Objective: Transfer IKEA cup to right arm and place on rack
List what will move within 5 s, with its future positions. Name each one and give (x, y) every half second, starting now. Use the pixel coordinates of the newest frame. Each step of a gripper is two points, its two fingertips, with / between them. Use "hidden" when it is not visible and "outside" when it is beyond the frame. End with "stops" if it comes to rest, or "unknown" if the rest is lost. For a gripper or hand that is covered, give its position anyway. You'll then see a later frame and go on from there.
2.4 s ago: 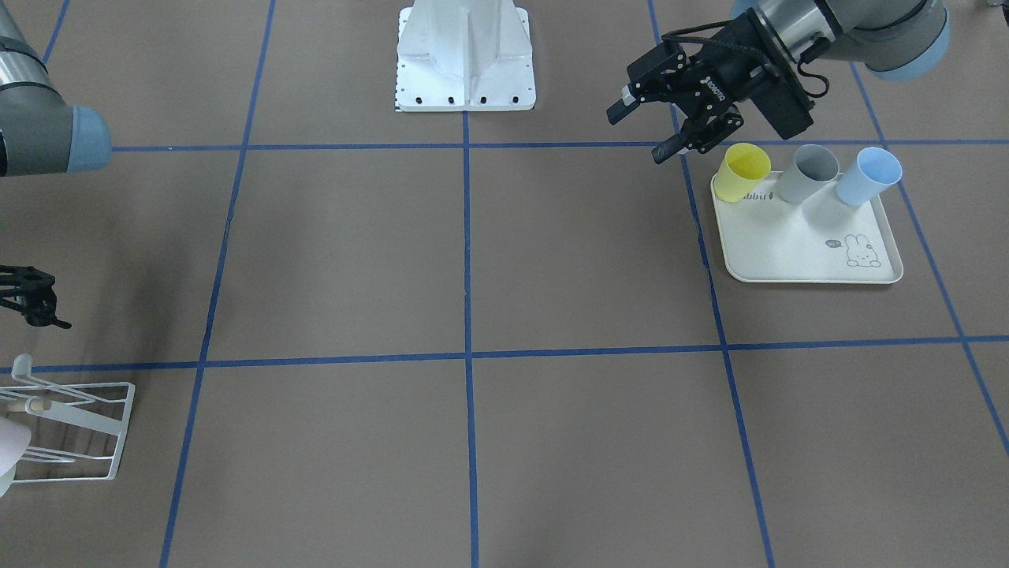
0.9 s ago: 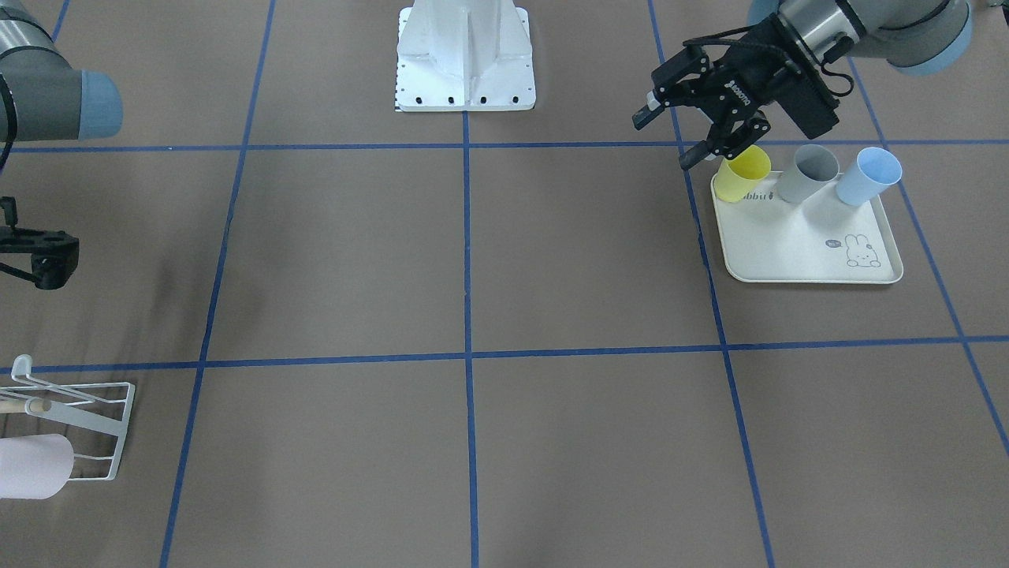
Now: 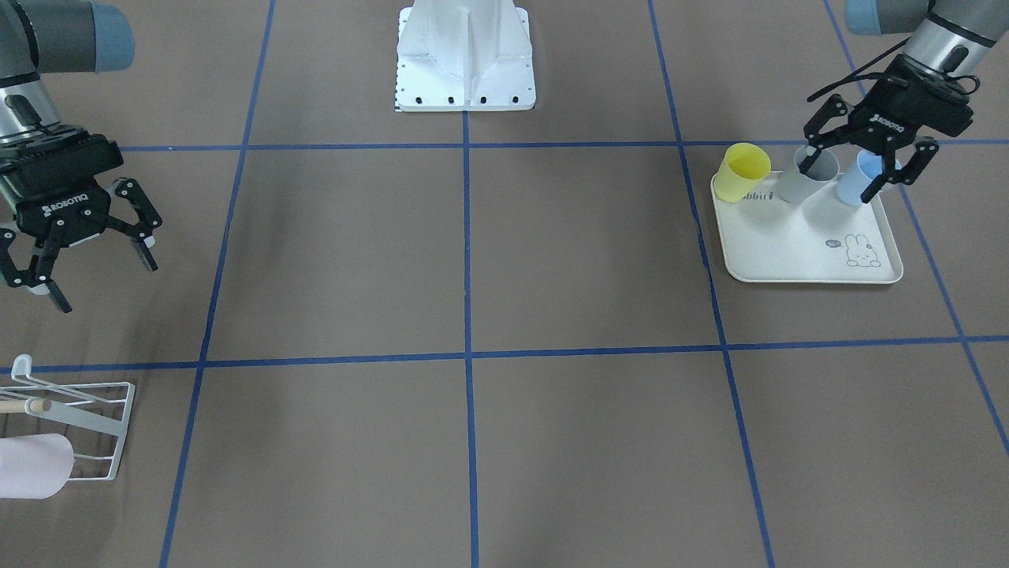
light blue cup: (867, 175) (867, 175) (867, 175) (867, 175) (867, 175) (865, 170) (862, 163) (863, 163) (864, 163) (767, 139) (641, 107)
robot's left gripper: (860, 200)/(803, 173) (962, 187)/(899, 167) (975, 183)/(918, 164) (952, 177)/(900, 157) (915, 185)/(868, 163) (894, 183)/(874, 173) (885, 171)/(884, 171) (902, 176)/(901, 176) (906, 167)/(904, 167) (840, 151)/(839, 151) (673, 108)/(673, 108)
robot's right gripper: (152, 271)/(73, 309) (201, 248)/(132, 287) (204, 247)/(135, 286) (203, 249)/(134, 288) (202, 250)/(133, 289) (202, 249)/(133, 289) (203, 249)/(135, 289) (220, 247)/(153, 288) (282, 235)/(226, 281) (309, 237)/(256, 282) (376, 205)/(331, 248)

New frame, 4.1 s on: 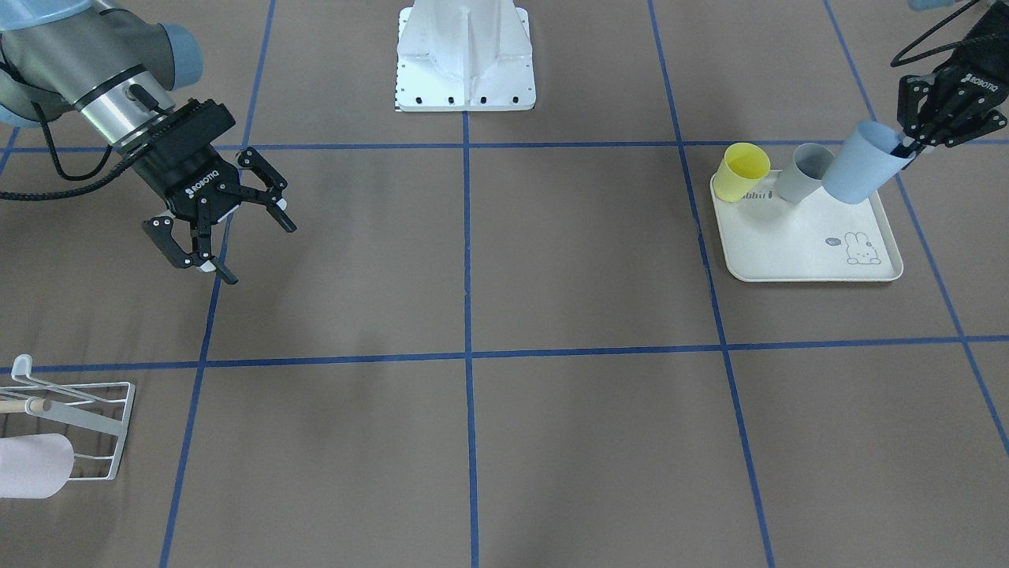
light blue cup: (864, 163) (738, 131) (611, 100) (545, 85) (500, 77) (476, 77) (477, 86) stops
robot's left gripper: (896, 165)/(895, 164) (808, 143)/(807, 142) (638, 99)/(637, 99) (544, 72)/(543, 72) (504, 70)/(503, 70) (499, 73)/(498, 73) (500, 86)/(499, 86) (500, 93)/(499, 93) stops
robot's right gripper: (290, 234)/(237, 281) (318, 236)/(265, 279) (399, 192)/(357, 235) (446, 167)/(411, 208) (457, 158)/(428, 193) (467, 130)/(441, 173) (468, 117)/(445, 161) (471, 107)/(448, 152) (477, 94)/(455, 138) (477, 91)/(457, 133) (473, 93)/(455, 129)

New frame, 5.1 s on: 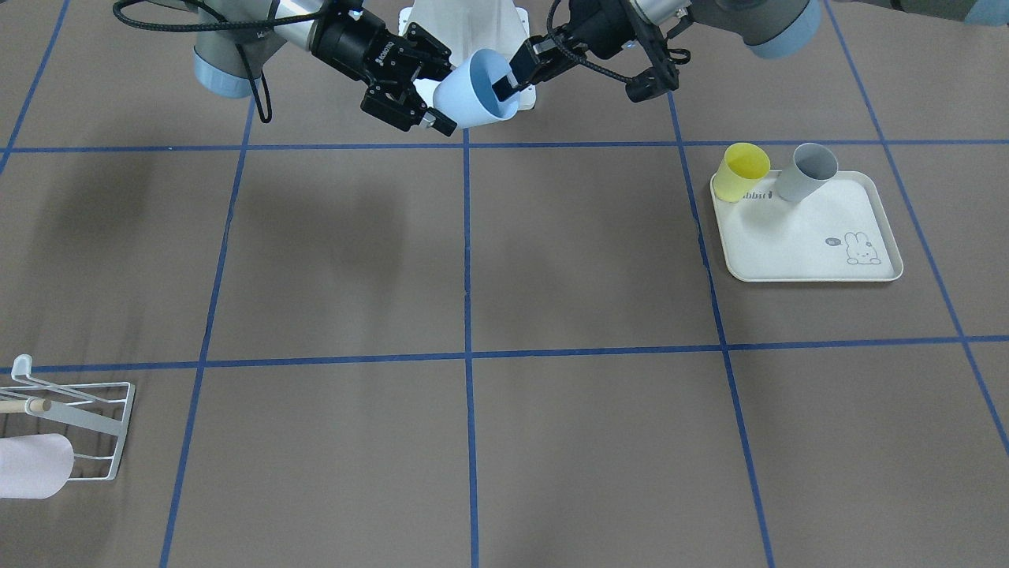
light blue cup: (476, 90) (472, 89) (452, 111) (396, 185) (260, 247) (113, 306) (40, 334) (16, 340) (1, 345) (3, 349) (6, 353)
robot's left gripper: (501, 95)/(498, 95) (523, 92)/(493, 90) (581, 120)/(545, 114) (632, 153)/(593, 143) stops
robot's right gripper: (471, 95)/(455, 128) (465, 97)/(449, 128) (459, 102)/(442, 133) (394, 182)/(366, 213) (239, 249)/(199, 284) (86, 294)/(46, 330) outside outside outside outside outside

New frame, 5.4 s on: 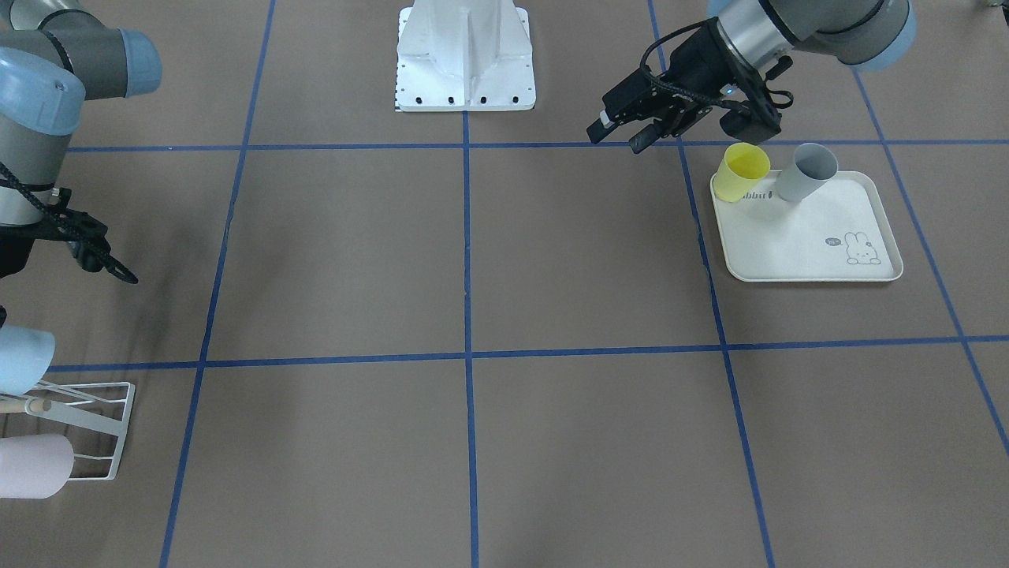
light blue cup: (8, 357) (27, 365) (37, 370) (45, 375) stops
robot's left gripper: (631, 149)/(592, 137) (630, 149)/(591, 137) (630, 148)/(592, 137) (644, 152)/(605, 140) (738, 186)/(692, 164) (827, 189)/(772, 158) (808, 168)/(757, 130) (744, 145)/(696, 92) (767, 158)/(718, 110) (864, 179)/(806, 150) (883, 188)/(827, 167)
robot's right gripper: outside outside outside outside (114, 296)/(55, 330) (200, 276)/(130, 302) (205, 271)/(135, 298) (209, 268)/(137, 295) (214, 264)/(142, 291) stops

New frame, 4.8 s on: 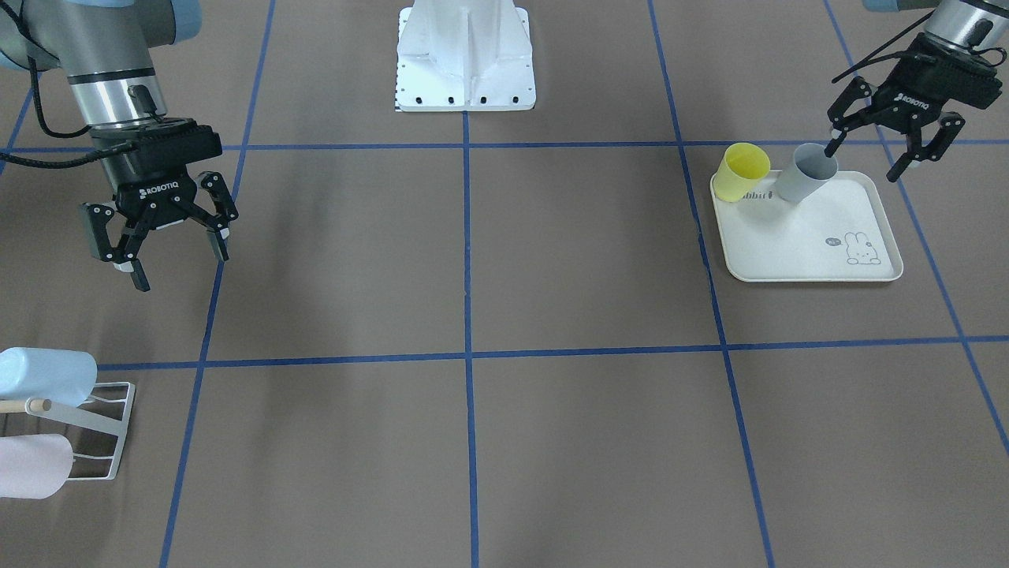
grey cup: (807, 172) (807, 172) (807, 172) (807, 172) (807, 172) (808, 172) (810, 171) (813, 170) (785, 179) (724, 174) (654, 164)
robot's left gripper: (887, 180)/(828, 158) (867, 196)/(815, 175) (864, 173)/(817, 151) (855, 175)/(813, 154) (846, 181)/(806, 161) (838, 189)/(812, 177) (824, 183)/(821, 182) (833, 183)/(831, 182) (818, 194)/(816, 192) (745, 177)/(743, 176) (667, 159)/(666, 159)
robot's right gripper: (220, 262)/(148, 290) (220, 262)/(148, 290) (219, 263)/(147, 290) (220, 263)/(148, 290) (220, 263)/(148, 290) (220, 264)/(148, 291) (220, 263)/(148, 290) (223, 263)/(150, 290) (254, 254)/(185, 284) (323, 224)/(260, 261) (418, 189)/(364, 228)

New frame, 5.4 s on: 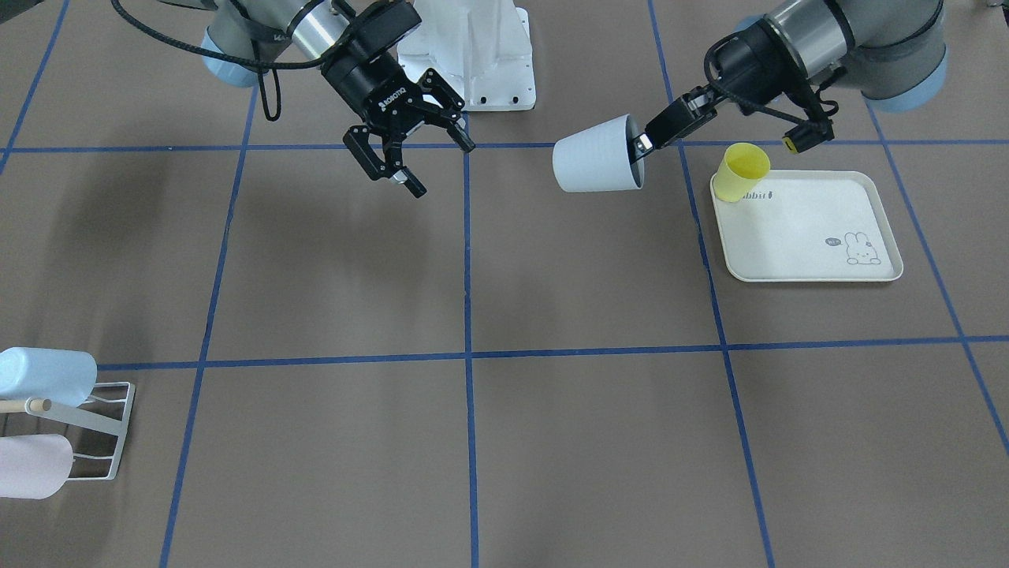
grey cup: (599, 156) (561, 145) (530, 133) (515, 120) (508, 117) (507, 119) stops
robot's left gripper: (622, 160)/(621, 159) (582, 154)/(581, 154) (554, 139)/(553, 139) (539, 124)/(538, 123) (534, 123)/(533, 123) (532, 126)/(531, 126) (531, 126)/(530, 126) (531, 126)/(530, 126) (529, 125)/(528, 125) (529, 125)/(525, 124) (552, 131)/(534, 123)
robot's right gripper: (470, 153)/(425, 193) (492, 135)/(455, 173) (502, 127)/(468, 164) (503, 125)/(470, 162) (503, 124)/(470, 160) (504, 122)/(471, 158) (504, 120)/(472, 155) (503, 125)/(477, 155) (502, 127)/(477, 156) stops

